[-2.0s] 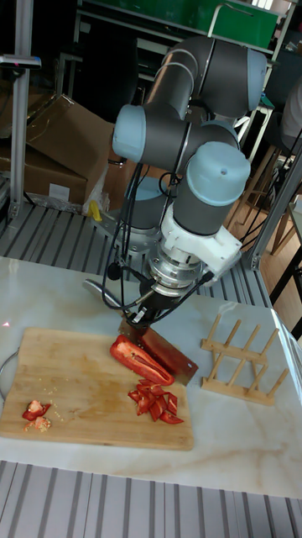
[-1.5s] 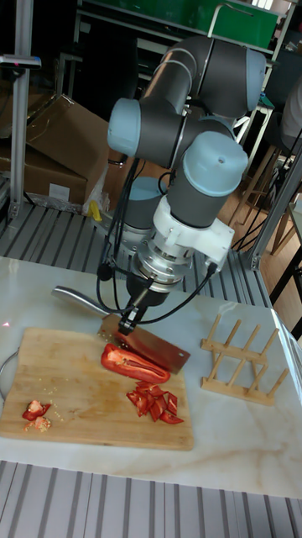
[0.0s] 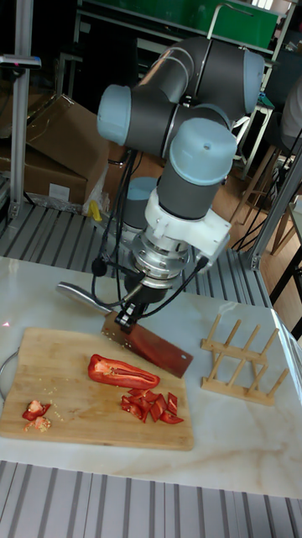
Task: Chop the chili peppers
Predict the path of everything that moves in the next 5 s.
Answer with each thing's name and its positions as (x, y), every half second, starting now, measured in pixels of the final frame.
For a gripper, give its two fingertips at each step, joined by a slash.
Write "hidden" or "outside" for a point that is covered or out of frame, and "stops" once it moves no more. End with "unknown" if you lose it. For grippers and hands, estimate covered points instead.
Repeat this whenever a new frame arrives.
steel cleaver: (132, 334) (135, 340) (135, 342) (132, 338) (129, 336) (131, 336) (132, 336) (124, 335) (113, 334) (103, 332) (94, 331)
red chili pepper half: (122, 373) (122, 373) (121, 373) (119, 373) (117, 373) (117, 373) (116, 373) (111, 373) (104, 374) (97, 374) (92, 374)
black robot gripper: (126, 332)/(128, 329) (129, 336)/(132, 333) (129, 337)/(132, 334) (125, 334)/(129, 332) (122, 332)/(126, 330) (123, 333)/(127, 330) (124, 333)/(128, 331) (117, 333)/(120, 330) (108, 332)/(111, 330) (98, 331)/(101, 329) (89, 331)/(92, 328)

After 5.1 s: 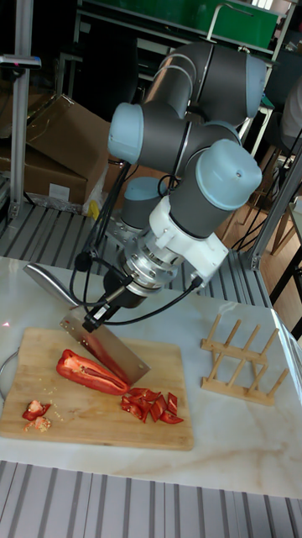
steel cleaver: (92, 331) (85, 332) (88, 335) (90, 335) (92, 332) (90, 334) (86, 338) (95, 346) (107, 355) (116, 372) (123, 382)
red chili pepper half: (91, 374) (90, 373) (89, 373) (89, 374) (90, 374) (87, 376) (83, 379) stops
black robot gripper: (87, 330)/(90, 328) (80, 332)/(83, 330) (83, 334)/(86, 331) (85, 334)/(89, 331) (88, 331)/(91, 328) (85, 332)/(88, 330) (80, 335)/(83, 333) (89, 339)/(92, 337) (100, 345)/(104, 343) (109, 361)/(113, 359) (115, 371)/(119, 369)

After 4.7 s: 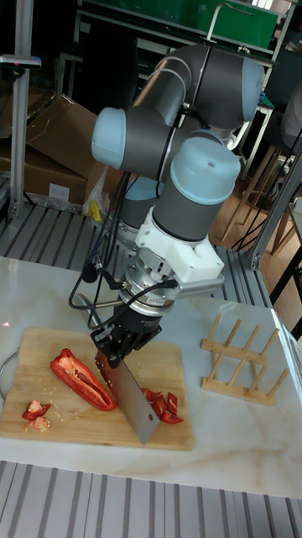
steel cleaver: (120, 378) (125, 385) (130, 391) (131, 395) (135, 395) (139, 391) (143, 388) (146, 384) (147, 377) (148, 371) (147, 370)
chopped red pepper pieces: (152, 406) (152, 406) (152, 406) (152, 406) (152, 405) (155, 404) (157, 402) (159, 401) (161, 399) (163, 397) (164, 396)
black robot gripper: (112, 367)/(116, 365) (118, 374)/(121, 372) (122, 379)/(126, 378) (122, 383)/(126, 381) (126, 385)/(130, 383) (130, 381)/(134, 380) (134, 378)/(138, 376) (137, 374)/(141, 372) (138, 368)/(142, 366) (139, 361)/(143, 359) (138, 360)/(141, 358)

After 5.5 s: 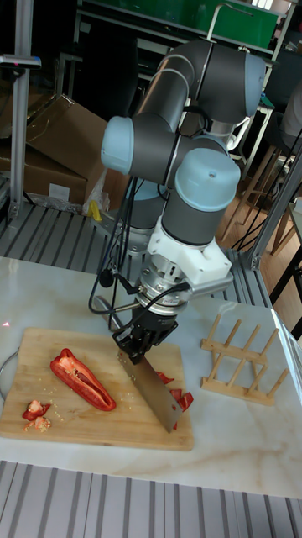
steel cleaver: (142, 373) (144, 371) (146, 368) (147, 365) (148, 367) (149, 368) (150, 369) (153, 367) (160, 367) (171, 369) (181, 372)
black robot gripper: (134, 364)/(137, 362) (136, 361)/(139, 359) (138, 357)/(142, 355) (140, 355)/(144, 353) (141, 356)/(145, 354) (142, 357)/(146, 355) (144, 357)/(148, 356) (147, 356)/(151, 355) (155, 355)/(159, 355) (167, 356)/(171, 355) (178, 359)/(182, 358)

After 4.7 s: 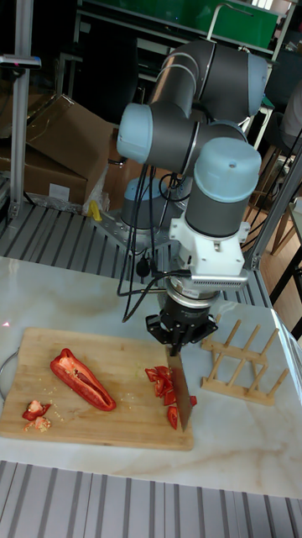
steel cleaver: (176, 370) (187, 374) (201, 378) (201, 385) (199, 390) (194, 389) (189, 388) (187, 386) (184, 384) (178, 380) (167, 375)
chopped red pepper pieces: (169, 393) (169, 393) (169, 393) (169, 393) (169, 393) (168, 394) (167, 395) (165, 394) stops
black robot gripper: (172, 356)/(176, 356) (183, 361)/(188, 361) (198, 367)/(202, 367) (199, 374)/(204, 374) (197, 380)/(201, 380) (191, 378)/(196, 378) (186, 375)/(190, 376) (183, 374)/(187, 374) (180, 372)/(184, 372) (174, 367)/(178, 368) (162, 363)/(167, 364)

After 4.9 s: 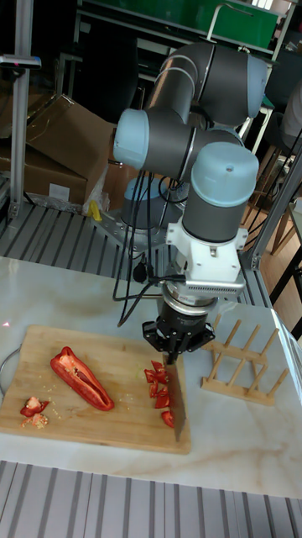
steel cleaver: (173, 376) (142, 373) (111, 370) (91, 368) (79, 365) (68, 361) (61, 359) (71, 361) (80, 363) (91, 365) (102, 365)
red chili pepper half: (81, 379) (81, 379) (81, 379) (81, 379) (81, 379) (81, 379) (82, 378) (89, 377) (95, 376) (100, 375) (105, 375)
black robot gripper: (168, 364)/(173, 364) (138, 361)/(142, 361) (108, 357)/(112, 358) (87, 355)/(91, 355) (75, 352)/(79, 352) (62, 350)/(67, 349) (54, 349)/(58, 347) (64, 353)/(68, 350) (73, 356)/(77, 354) (84, 359)/(88, 357) (96, 361)/(100, 358)

